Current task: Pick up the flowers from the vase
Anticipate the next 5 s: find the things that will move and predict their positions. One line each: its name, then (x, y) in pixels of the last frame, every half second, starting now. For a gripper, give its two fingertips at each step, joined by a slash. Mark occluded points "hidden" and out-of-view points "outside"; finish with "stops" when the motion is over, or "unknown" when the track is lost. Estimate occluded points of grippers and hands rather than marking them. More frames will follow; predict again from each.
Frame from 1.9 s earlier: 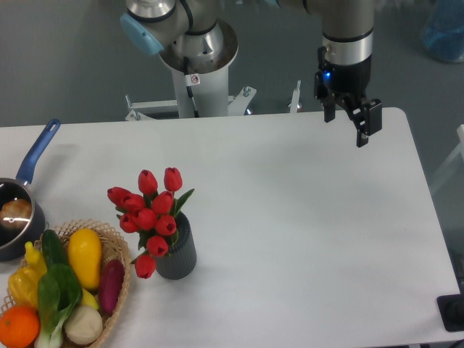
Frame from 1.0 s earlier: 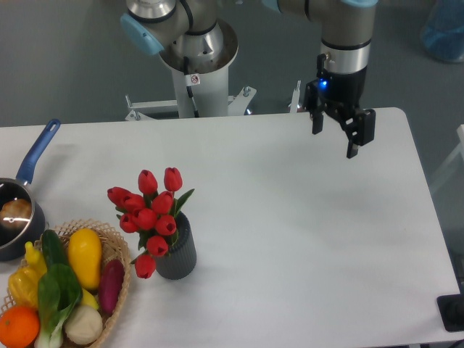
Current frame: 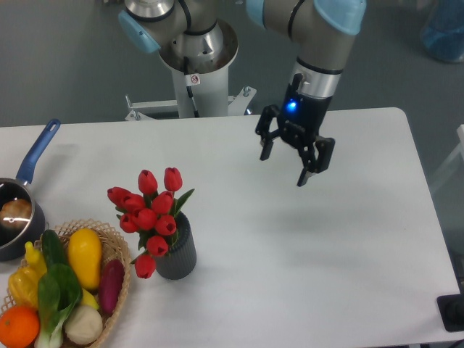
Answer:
gripper: (296, 185)/(262, 161) (264, 201)/(230, 174) (243, 211)/(212, 182) (221, 219)/(190, 187) (207, 224)/(176, 191) (197, 228)/(168, 194) (193, 234)/(164, 200) (188, 239)/(161, 204) (186, 241)/(160, 205) (179, 243)/(154, 206) (173, 243)/(149, 205)

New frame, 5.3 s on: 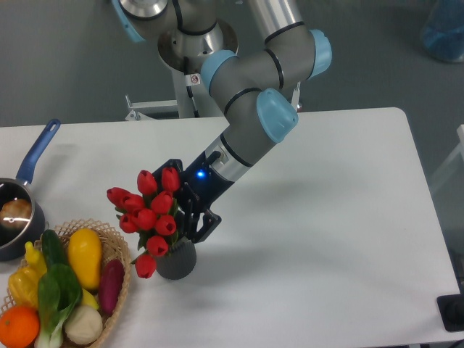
red tulip bouquet: (152, 217) (149, 217) (146, 216) (145, 216) (147, 218) (148, 218) (150, 219) (153, 213) (158, 200) (166, 185) (178, 171)
gripper: (172, 243)/(148, 205) (168, 242)/(146, 208) (163, 239)/(147, 213) (162, 238)/(148, 216) (161, 236)/(150, 218) (159, 234)/(151, 221) (162, 234)/(153, 221) (165, 229)/(156, 215) (168, 219)/(157, 206) (172, 208)/(160, 195) (182, 197)/(168, 183)

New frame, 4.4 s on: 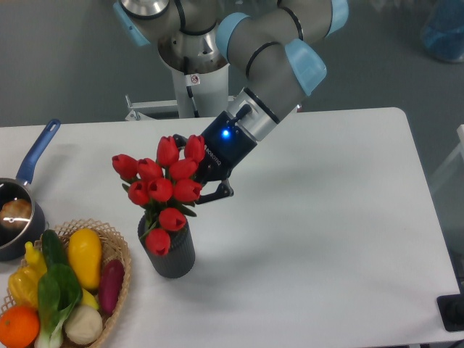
red tulip bouquet: (163, 189) (176, 174) (188, 160) (198, 147) (204, 139) (211, 136) (223, 139) (241, 147) (260, 156) (266, 164) (269, 170)
gripper: (171, 211)/(159, 197) (179, 200)/(166, 186) (189, 190)/(175, 176) (199, 176)/(184, 162) (199, 170)/(184, 156) (204, 169)/(189, 155) (220, 167)/(204, 154) (242, 173)/(225, 160) (261, 182)/(244, 172) (273, 192)/(257, 183) (279, 194)/(263, 185)

